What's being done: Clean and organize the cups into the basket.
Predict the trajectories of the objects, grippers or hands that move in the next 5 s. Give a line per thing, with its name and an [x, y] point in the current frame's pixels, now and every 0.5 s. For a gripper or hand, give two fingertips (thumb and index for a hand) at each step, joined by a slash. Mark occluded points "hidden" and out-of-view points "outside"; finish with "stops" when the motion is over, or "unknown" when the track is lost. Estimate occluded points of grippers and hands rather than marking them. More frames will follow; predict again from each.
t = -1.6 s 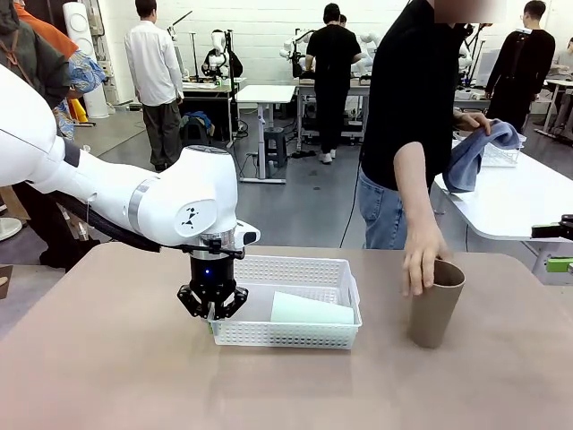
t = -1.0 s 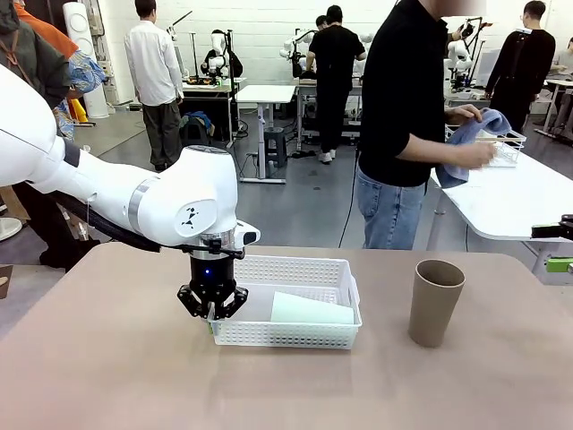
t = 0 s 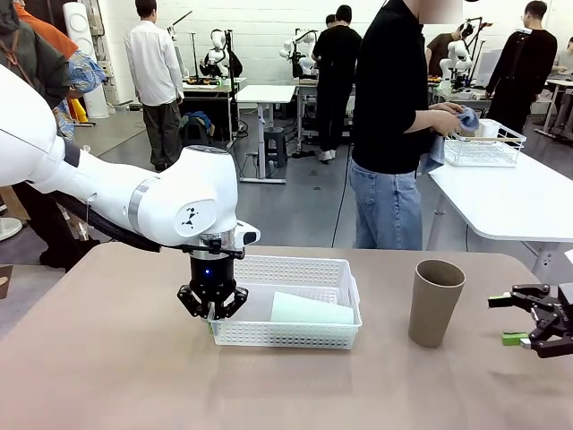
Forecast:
brown cup: [436, 303] [436, 303] [436, 303] [436, 303] [436, 303] [436, 303] [435, 303] [433, 302] [431, 301] [430, 291] [430, 251]
brown cup: hidden hidden hidden hidden hidden [469, 122] [483, 112] hidden hidden hidden hidden
hand on the left: [458, 118]/[461, 128] [472, 122]/[473, 132] [486, 126]/[485, 135] [495, 125]/[494, 134] [497, 116]/[498, 127] [497, 113]/[498, 127] [489, 122]/[488, 137] [486, 87]/[500, 98] [480, 85]/[501, 99] [478, 85]/[496, 106] [482, 87]/[497, 107]
hand on the right: [459, 113]/[466, 110] [466, 115]/[480, 107] [473, 116]/[495, 104] [476, 118]/[499, 105] [472, 118]/[485, 114] [471, 115]/[478, 114] [480, 101]/[487, 90] [469, 94]/[476, 89] [467, 92]/[475, 83] [467, 93]/[476, 84] [469, 94]/[479, 88]
robot's right gripper: [490, 304]/[502, 338] [478, 307]/[488, 339] [478, 307]/[488, 338] [470, 310]/[478, 342] [450, 310]/[455, 340] [445, 312]/[447, 339] [437, 307]/[438, 332] [421, 305]/[424, 330] [408, 312]/[409, 317] [411, 301]/[414, 324] [404, 244]/[405, 271]

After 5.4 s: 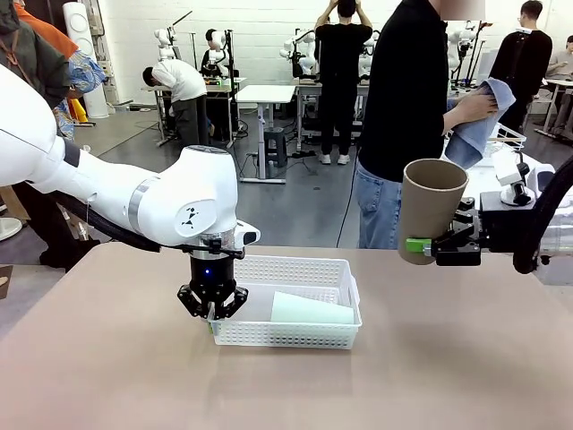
brown cup: [431, 211] [428, 208] [392, 221] [356, 234] [328, 244] [330, 240] [331, 236] [314, 262] [309, 260] [309, 272] [309, 283]
hand on the left: [483, 90]/[498, 107] [500, 95]/[504, 109] outside outside outside outside outside outside outside outside [489, 92]/[494, 101]
robot's right gripper: [407, 218]/[404, 243] [401, 217]/[400, 242] [356, 214]/[353, 237] [343, 262]/[341, 283] [341, 250]/[341, 271] [343, 245]/[343, 266] [342, 246]/[342, 268] [327, 267]/[327, 288] [322, 267]/[320, 285] [324, 281]/[321, 298] [323, 282]/[322, 302]

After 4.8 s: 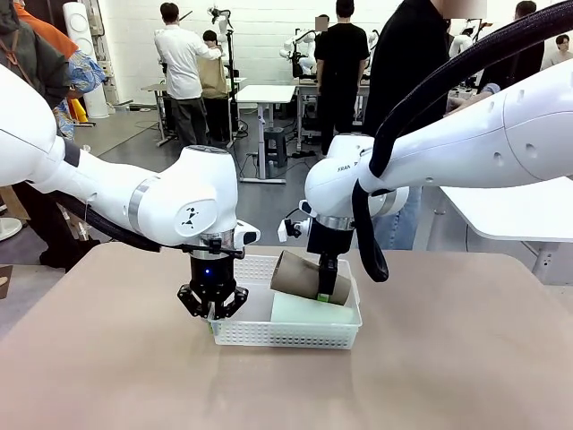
brown cup: hidden hidden hidden hidden [481, 117] [474, 152] [451, 234] [431, 295] stops
hand on the left: [490, 92]/[494, 101] [488, 91]/[492, 101] [492, 101]/[497, 110] [498, 107]/[502, 116] [505, 110]/[506, 120] [496, 137]/[497, 154] [465, 201]/[459, 225] [457, 242]/[442, 254] [481, 221]/[492, 219] [465, 140]/[467, 149] [449, 120]/[450, 133]
hand on the right: outside outside outside outside outside [483, 112]/[492, 109] [487, 122]/[495, 119] [483, 121]/[491, 119] [479, 116]/[486, 115] [464, 109]/[472, 107] [450, 109]/[457, 106]
robot's right gripper: [322, 284]/[321, 304] [323, 281]/[323, 301] [318, 265]/[319, 286] [364, 204]/[367, 226] [464, 247]/[474, 268] [510, 236]/[523, 260] [514, 236]/[527, 261] [513, 236]/[526, 261] [514, 236]/[527, 261] [513, 238]/[526, 262] [489, 277]/[499, 300]

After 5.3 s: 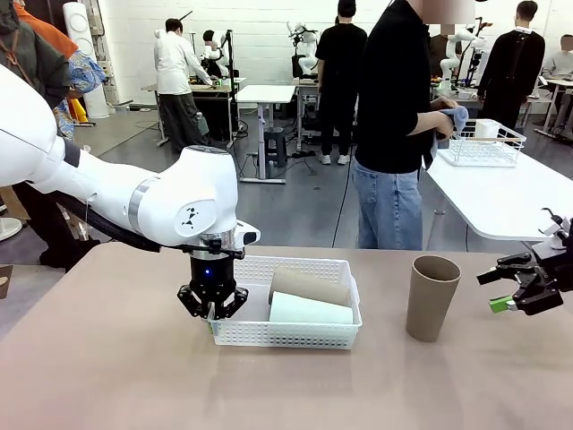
brown cup: [432, 297] [432, 297] [432, 297] [432, 297] [432, 297] [432, 298] [430, 298] [427, 298] [424, 298] [426, 281] [437, 215]
hand on the left: [450, 121]/[450, 134] [477, 116]/[483, 126] [503, 110]/[516, 117] [521, 104]/[533, 111] [532, 98]/[540, 105] [548, 94]/[554, 104] [556, 115]/[562, 127] [537, 166]/[544, 176] outside outside [492, 179]/[499, 188]
hand on the right: [450, 108]/[457, 106] [465, 111]/[475, 108] [480, 114]/[492, 109] [486, 114]/[498, 109] [485, 112]/[497, 107] [492, 106]/[502, 100] [500, 113]/[507, 107] [489, 143]/[499, 148] outside outside [475, 161]/[484, 163]
robot's right gripper: [480, 281]/[491, 306] [465, 287]/[480, 314] [465, 288]/[480, 315] [458, 297]/[474, 324] [440, 309]/[457, 336] [434, 309]/[450, 334] [420, 309]/[436, 335] [410, 302]/[425, 327] [403, 311]/[408, 320] [403, 293]/[415, 316] [416, 210]/[422, 229]

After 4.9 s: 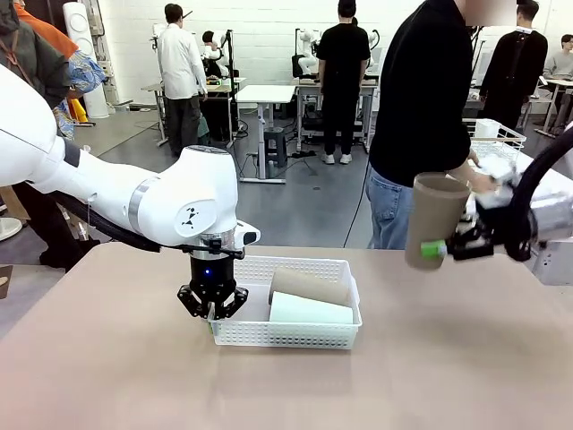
brown cup: [435, 221] [445, 189] [432, 188] [392, 206] [344, 247] [337, 261] [333, 264] [324, 271] [316, 277] stops
hand on the left: [492, 179]/[499, 188] outside outside outside [470, 205]/[465, 218] [438, 214]/[430, 224] [441, 217]/[436, 225] [439, 226]/[443, 231] [438, 233]/[448, 237] stops
hand on the right: [471, 162]/[479, 165] [492, 154]/[503, 154] outside outside outside outside outside outside outside outside outside
robot's right gripper: [413, 227]/[420, 247] [420, 200]/[425, 217] [418, 203]/[423, 220] [374, 211]/[381, 233] [343, 271]/[352, 292] [336, 270]/[345, 290] [342, 272]/[348, 292] [330, 278]/[335, 299] [326, 282]/[330, 302] stops

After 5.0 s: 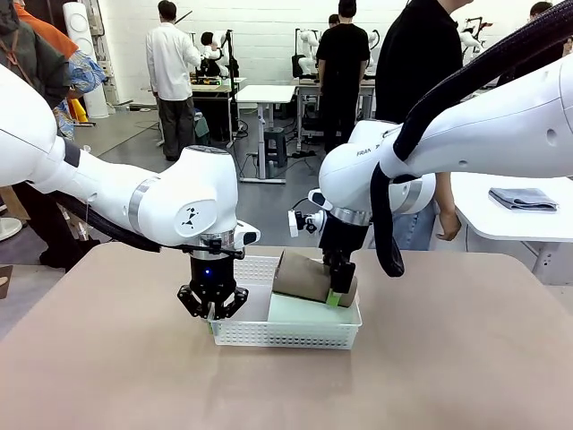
robot's right gripper: [325, 279]/[330, 303] [326, 254]/[330, 279] [401, 197]/[402, 220] [448, 245]/[450, 270] [446, 243]/[448, 268] [446, 243]/[448, 268] [446, 243]/[448, 268] [446, 243]/[448, 268] [477, 253]/[466, 256] [559, 294]/[553, 258] outside

